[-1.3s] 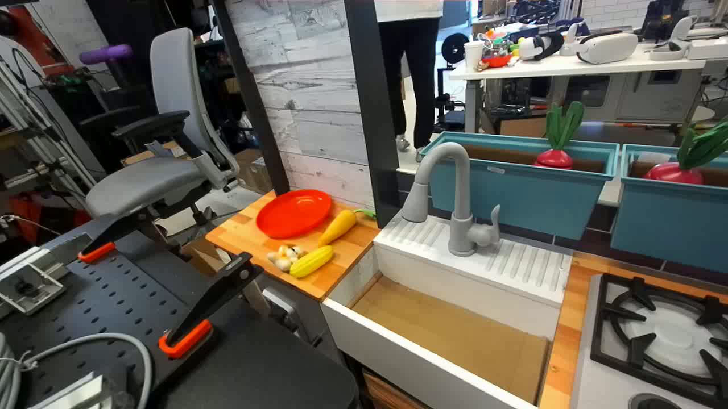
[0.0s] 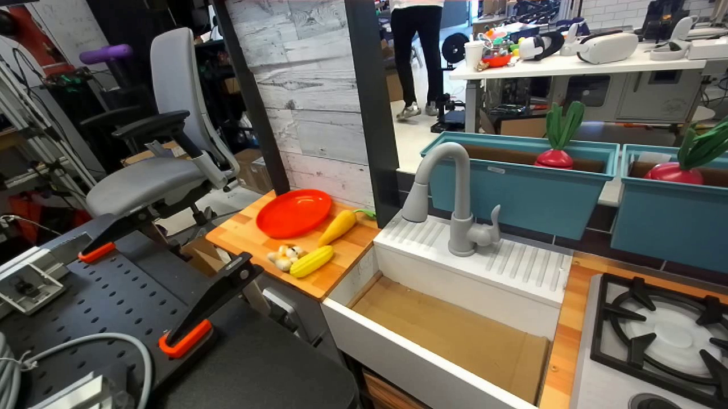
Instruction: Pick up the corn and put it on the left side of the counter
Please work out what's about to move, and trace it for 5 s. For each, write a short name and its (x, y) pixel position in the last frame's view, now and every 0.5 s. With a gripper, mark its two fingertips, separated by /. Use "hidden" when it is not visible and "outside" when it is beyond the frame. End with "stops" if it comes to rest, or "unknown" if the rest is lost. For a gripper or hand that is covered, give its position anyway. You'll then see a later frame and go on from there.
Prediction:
yellow toy corn: (312, 261) (312, 261) (312, 261) (312, 261) (312, 261) (312, 261) (312, 257) (313, 246) (315, 236) (293, 205) (261, 193)
gripper: outside/(164, 9) (257, 88)/(222, 89) (281, 191)/(245, 174) (307, 260)/(275, 231) (321, 250)/(291, 223) (317, 262)/(290, 236) (316, 269)/(291, 244) (318, 259)/(307, 249) (324, 239)/(318, 234) (303, 202)/(296, 198) (269, 184)/(262, 181)

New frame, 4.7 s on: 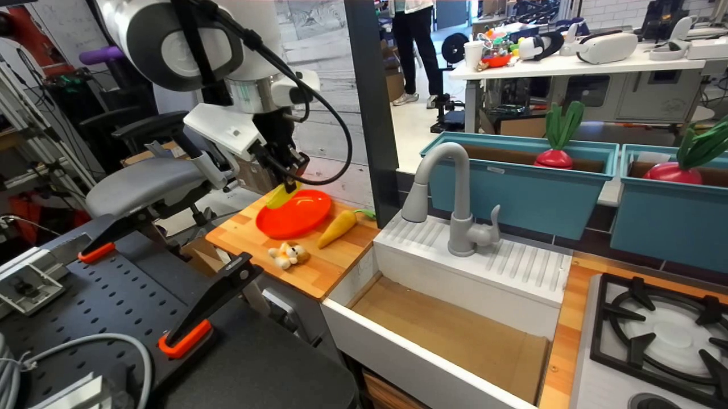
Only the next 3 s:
yellow toy corn: (283, 192) (249, 193) (232, 208) (233, 218) (240, 224) stops
gripper: (292, 190)/(285, 186) (257, 189)/(250, 186) (238, 206)/(231, 203) (241, 217)/(233, 215) (248, 222)/(239, 219) (259, 222)/(233, 213) (259, 207)/(228, 198)

